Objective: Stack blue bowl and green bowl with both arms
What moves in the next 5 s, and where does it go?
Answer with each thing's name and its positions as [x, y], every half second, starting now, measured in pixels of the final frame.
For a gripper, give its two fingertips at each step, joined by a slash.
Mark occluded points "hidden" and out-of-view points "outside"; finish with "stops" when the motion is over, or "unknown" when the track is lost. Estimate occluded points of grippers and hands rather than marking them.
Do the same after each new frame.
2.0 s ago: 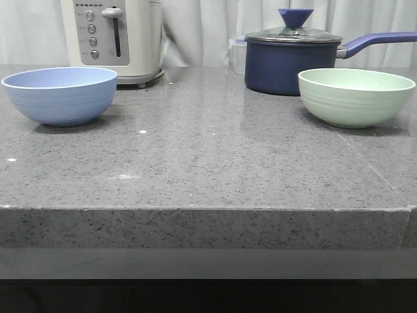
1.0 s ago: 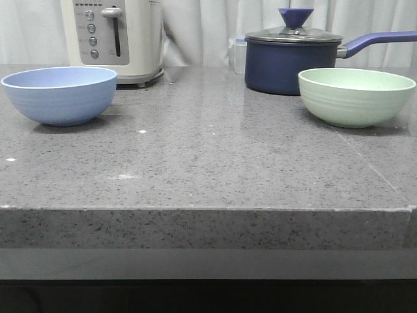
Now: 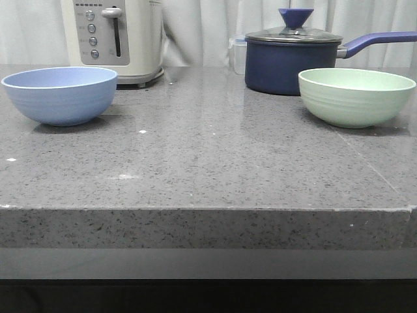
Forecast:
green bowl: [357, 98] [357, 98] [357, 98] [357, 98] [357, 98] [357, 98] [360, 85] [309, 75] [251, 91] [205, 104] [205, 104]
right gripper: outside outside outside outside [378, 89]/[416, 96] [385, 93]/[410, 97] [392, 82]/[408, 85] [342, 67]/[355, 69] [284, 81]/[296, 82] [235, 92]/[252, 90] [238, 59]/[263, 59]

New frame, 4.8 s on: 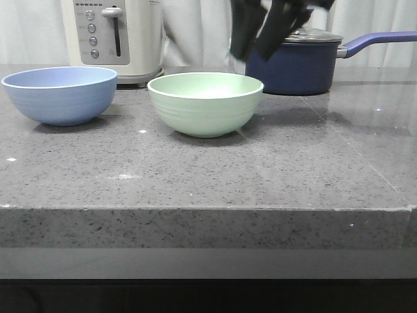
blue bowl: [60, 96] [60, 96] [60, 96] [60, 96] [60, 96] [60, 96] [60, 96] [60, 96] [54, 95] [56, 77] [146, 58]
left gripper: outside outside outside outside outside outside outside [21, 72]/[7, 74] [27, 91]/[13, 93] [29, 71]/[16, 74] [119, 52]/[102, 55]
right gripper: [238, 59]/[263, 59] outside [318, 63]/[334, 72] [299, 83]/[315, 93] [280, 104]/[295, 113] [270, 115]/[284, 125] stops

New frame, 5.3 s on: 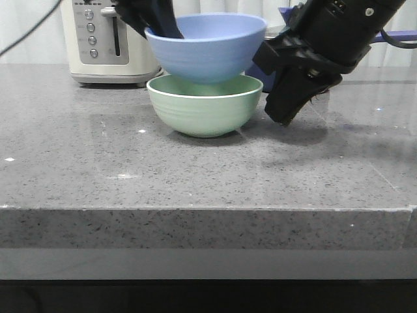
blue bowl: [206, 48] [208, 66] [204, 72] [204, 80] stops
left gripper: [179, 42]/[160, 45] [181, 59]/[163, 60] [178, 59]/[156, 60] [184, 47]/[143, 47] outside outside outside outside outside outside outside

